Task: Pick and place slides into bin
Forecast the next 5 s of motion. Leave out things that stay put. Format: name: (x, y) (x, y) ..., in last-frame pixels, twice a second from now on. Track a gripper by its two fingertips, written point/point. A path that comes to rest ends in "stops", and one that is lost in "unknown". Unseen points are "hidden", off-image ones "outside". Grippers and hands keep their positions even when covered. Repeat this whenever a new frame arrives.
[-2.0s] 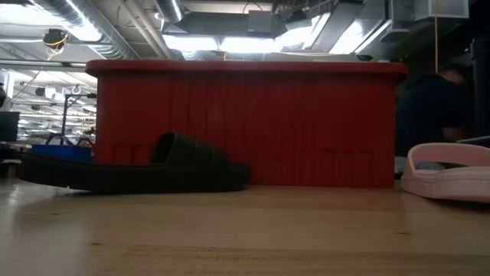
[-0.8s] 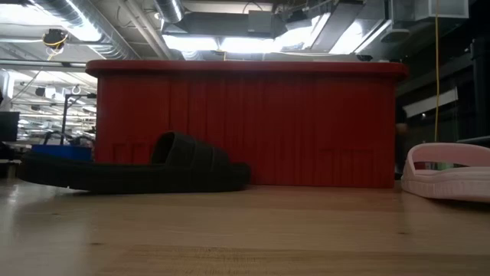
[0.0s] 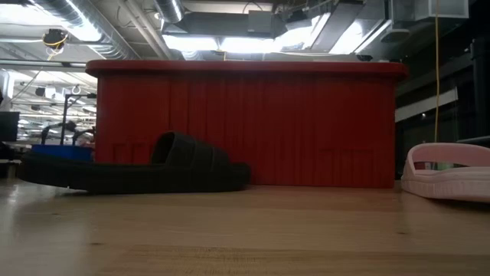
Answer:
pink slide sandal: (459, 175) (459, 175) (459, 175) (459, 175) (458, 175) (458, 175) (458, 175) (455, 173) (446, 159) (425, 77) (361, 35)
right gripper: outside outside outside outside (481, 166)/(486, 158) (481, 165)/(486, 158) (482, 165)/(486, 158) (482, 162)/(486, 156) (481, 133)/(488, 130) outside outside

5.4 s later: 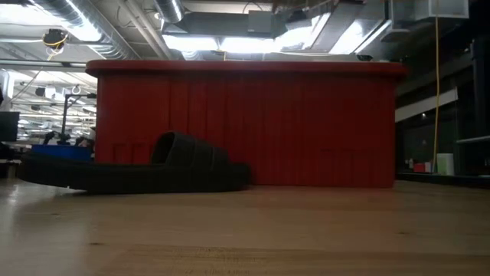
pink slide sandal: (310, 1) (292, 3) (284, 6) (277, 9) (276, 10) (272, 10) (266, 10) (259, 12) (257, 12) (247, 12) (236, 13)

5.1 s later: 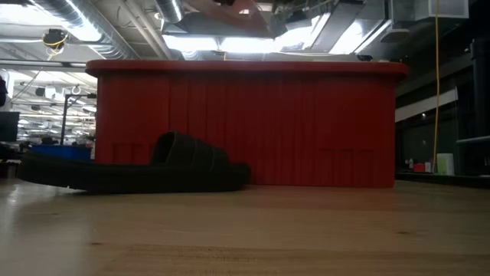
pink slide sandal: (234, 13) (229, 12) (227, 29) (226, 56) (223, 71) hidden hidden hidden hidden hidden hidden
left gripper: (219, 5)/(230, 5) (214, 4)/(227, 5) (208, 20)/(224, 19) (201, 48)/(220, 44) (201, 70)/(219, 67) (201, 90)/(218, 88) (201, 111)/(218, 109) (201, 123)/(218, 122) (201, 131)/(218, 130) (201, 139)/(217, 137) (201, 141)/(217, 139)
right gripper: outside outside outside (306, 15)/(312, 17) (299, 28)/(304, 30) (295, 39)/(299, 41) (296, 44)/(300, 46) (297, 46)/(300, 48) (297, 46)/(300, 49) (297, 47)/(300, 49) (294, 50)/(297, 53)

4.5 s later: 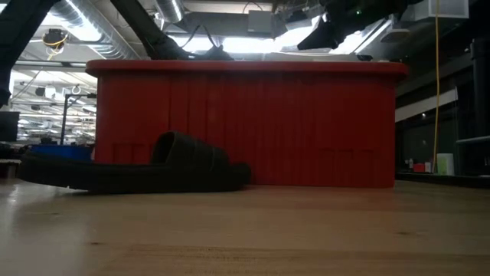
left gripper: (201, 139)/(217, 137) (201, 141)/(217, 139) (200, 143)/(216, 141) (200, 144)/(216, 143) (200, 144)/(216, 143) (199, 144)/(217, 143) (198, 141)/(219, 139) (196, 138)/(222, 136) (195, 135)/(224, 134) (194, 134)/(225, 133) (193, 129)/(224, 127)
right gripper: (297, 47)/(300, 49) (294, 50)/(297, 53) (291, 54)/(294, 57) (289, 57)/(292, 60) stops

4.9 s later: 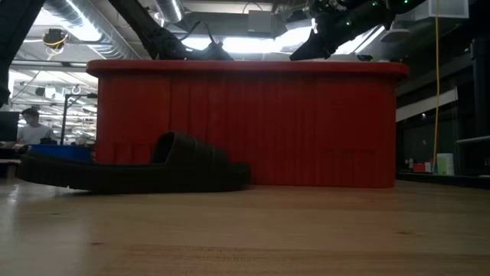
left gripper: (194, 134)/(225, 133) (191, 108)/(222, 106) (191, 85)/(221, 84) (188, 94)/(216, 92) (190, 114)/(214, 113) (200, 123)/(220, 121) (203, 132)/(220, 131) (206, 140)/(221, 139) (207, 140)/(222, 138) (210, 137)/(224, 136) (212, 131)/(226, 129)

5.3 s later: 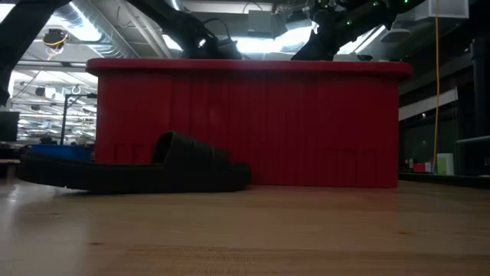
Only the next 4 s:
left gripper: (212, 127)/(226, 126) (211, 127)/(225, 125) (211, 127)/(225, 125) (211, 129)/(224, 128) (211, 136)/(225, 135) (211, 138)/(225, 137) (211, 137)/(225, 136) (211, 137)/(225, 135) (214, 129)/(228, 128)

